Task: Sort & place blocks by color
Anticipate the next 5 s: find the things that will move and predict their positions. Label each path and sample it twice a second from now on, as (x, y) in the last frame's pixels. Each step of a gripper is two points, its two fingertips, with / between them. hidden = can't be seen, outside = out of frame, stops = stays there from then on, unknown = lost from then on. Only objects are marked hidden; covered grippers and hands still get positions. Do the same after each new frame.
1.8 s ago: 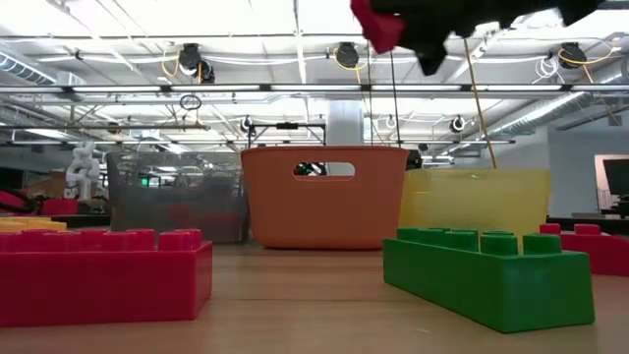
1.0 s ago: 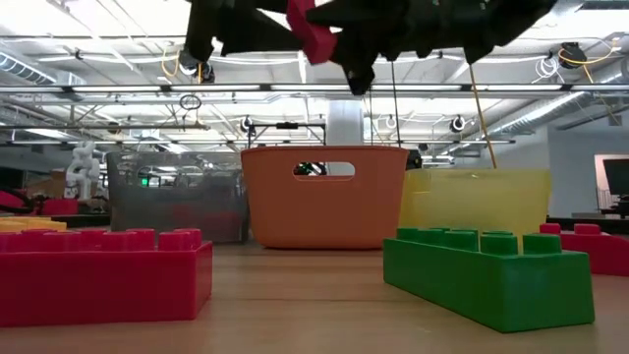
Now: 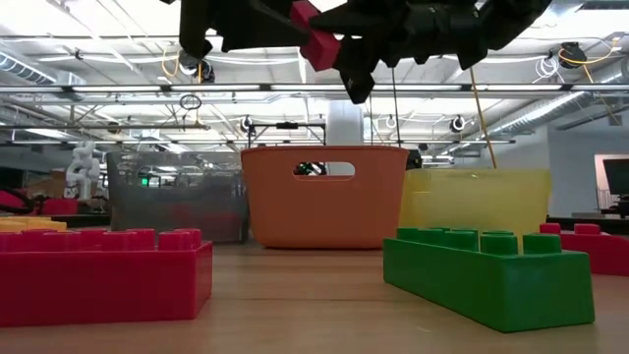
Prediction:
red building block: (314, 36) (320, 44) (326, 52) (270, 85) (225, 132) (225, 211) stops
yellow building block: (16, 230) (16, 230) (16, 230) (16, 230) (16, 230) (16, 230) (16, 230) (16, 230) (16, 230) (17, 226) (22, 204)
robot's left gripper: (319, 16)/(309, 40) (316, 31)/(310, 47) (307, 45)/(305, 52) (256, 84)/(253, 91) (203, 109)/(200, 117) (200, 107)/(191, 113) (103, 110)/(76, 101) (44, 178)/outside (42, 219)/outside (21, 243)/outside outside
robot's right gripper: (308, 28)/(304, 48) (308, 17)/(301, 44) (306, 22)/(301, 45) (301, 28)/(299, 49) (306, 28)/(303, 49) (307, 32)/(304, 52) (308, 35)/(305, 55) (310, 25)/(307, 47) (311, 29)/(308, 50) (311, 30)/(308, 51) (316, 45)/(313, 65)

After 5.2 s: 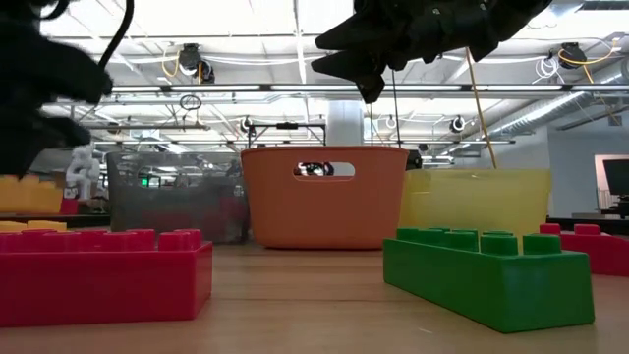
yellow building block: (24, 196) (155, 154) (287, 113) hidden hidden hidden hidden hidden hidden hidden hidden
robot's left gripper: outside (162, 83)/(145, 71) (292, 115)/(290, 108) (308, 121)/(305, 107) (288, 65)/(260, 20) (290, 146)/(269, 125) (306, 151)/(295, 135) (267, 85)/(242, 55) (124, 109)/(56, 90) (111, 204)/outside (80, 265)/outside
robot's right gripper: (316, 45)/(313, 65) (319, 23)/(315, 45) outside outside outside outside outside stops

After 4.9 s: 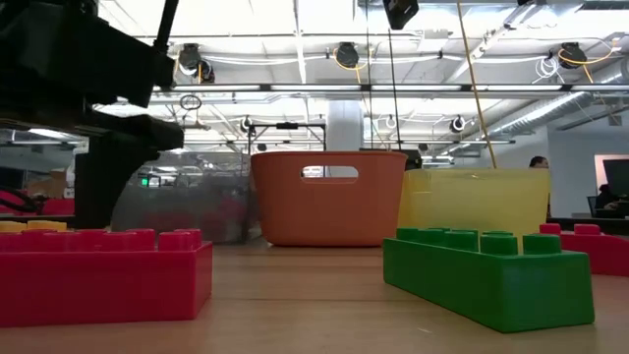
yellow building block: (26, 241) (39, 240) (229, 103) hidden hidden hidden hidden hidden hidden hidden hidden
long red building block: (96, 278) (96, 278) (96, 278) (96, 278) (96, 278) (96, 278) (96, 278) (96, 278) (96, 278) (104, 273) (179, 82)
robot's left gripper: (84, 258)/outside (66, 258)/(2, 267) (237, 122)/(212, 124) (318, 125)/(310, 131) (331, 125)/(322, 134) (296, 93)/(275, 81) (262, 20)/outside (218, 87)/outside (160, 239)/(69, 247) (125, 310)/(70, 343) (202, 77)/(195, 67)

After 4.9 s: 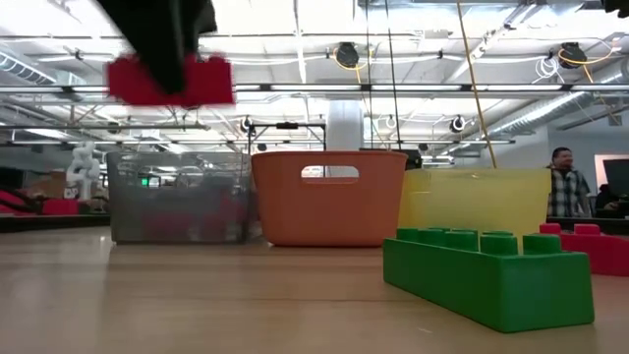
long red building block: (170, 82) (215, 83) (185, 222) stops
robot's left gripper: (190, 108)/(177, 96) (219, 95)/(219, 94) (211, 121)/(212, 129) (244, 105)/(242, 95) outside outside outside outside outside outside outside
robot's right gripper: outside outside outside outside outside outside outside outside outside/(399, 14) outside/(433, 30) outside

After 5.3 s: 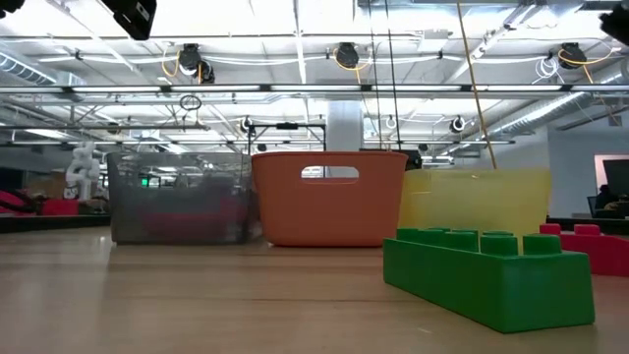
green building block: hidden hidden hidden hidden hidden (459, 99) (438, 218) (451, 222) stops
robot's right gripper: outside outside outside outside outside (449, 98)/(461, 112) (444, 121)/(469, 141) (469, 40)/(481, 91) (587, 87)/(577, 151) (597, 105)/(588, 150) (617, 124)/(604, 149)

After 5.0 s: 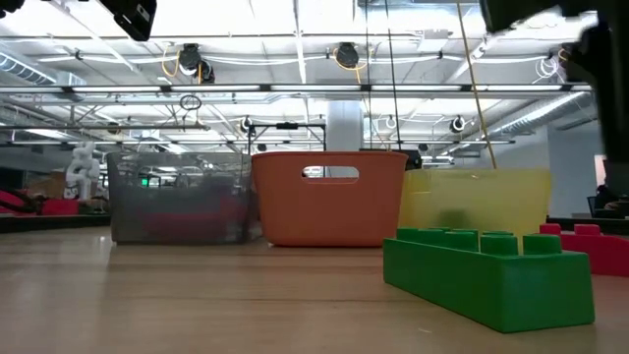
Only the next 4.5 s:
red building block: (593, 250) (593, 250) (593, 250) (589, 250) (588, 250) (487, 161) (312, 81) (241, 94) (224, 129) (215, 222)
robot's right gripper: (617, 124)/(604, 149) outside (591, 218)/(568, 212) (603, 255)/(574, 237) (599, 306)/(570, 284) (511, 204)/(503, 208) (290, 73)/(300, 87) (230, 78)/(240, 91) (220, 131)/(231, 139) (216, 125)/(236, 141)

